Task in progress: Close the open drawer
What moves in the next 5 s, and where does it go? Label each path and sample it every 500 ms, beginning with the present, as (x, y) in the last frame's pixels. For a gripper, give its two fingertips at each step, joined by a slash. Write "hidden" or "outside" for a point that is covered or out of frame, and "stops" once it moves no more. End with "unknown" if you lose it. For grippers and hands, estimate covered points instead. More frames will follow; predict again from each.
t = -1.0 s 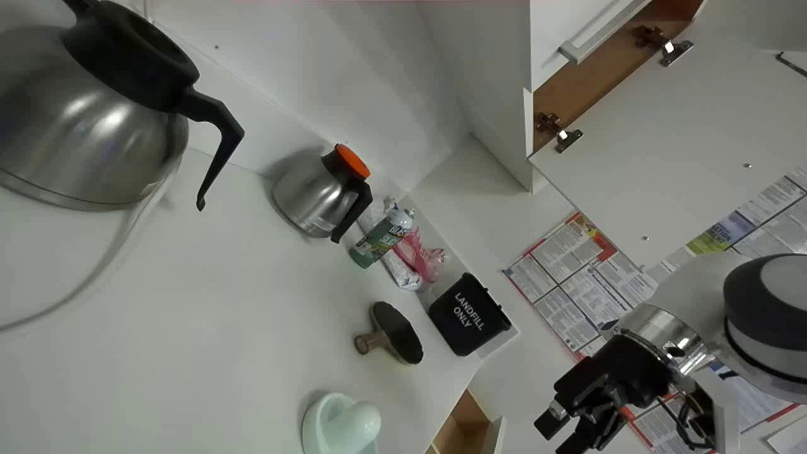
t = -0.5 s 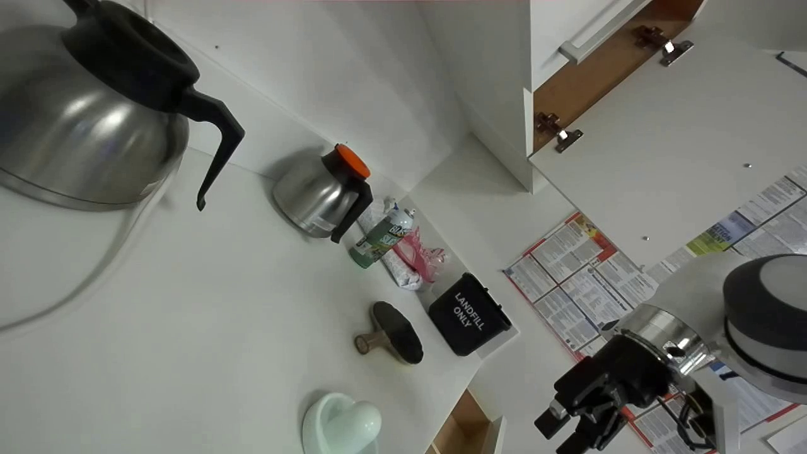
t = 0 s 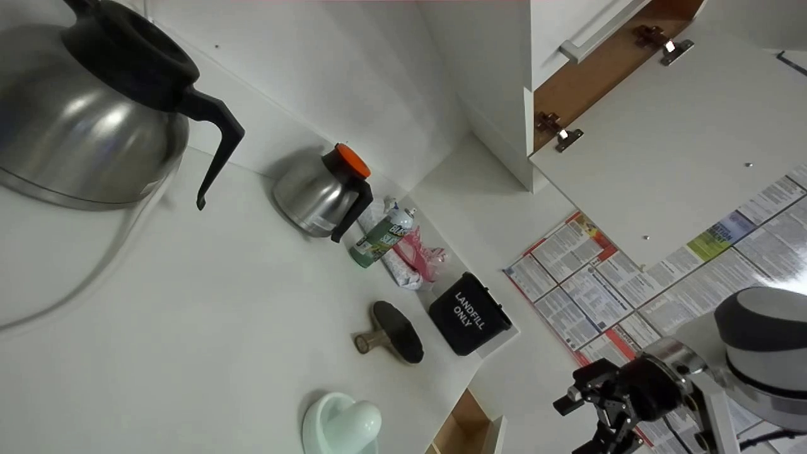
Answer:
white drawer with wooden interior: (465, 434) (465, 434) (465, 434) (465, 434) (465, 434) (464, 432) (462, 431) (455, 426) (443, 417) hidden hidden
gripper: outside/(556, 411) outside/(549, 419) outside/(531, 444) outside/(527, 447) outside outside outside outside (456, 426)/(456, 426) (445, 411)/(445, 411) (476, 449)/(476, 448)

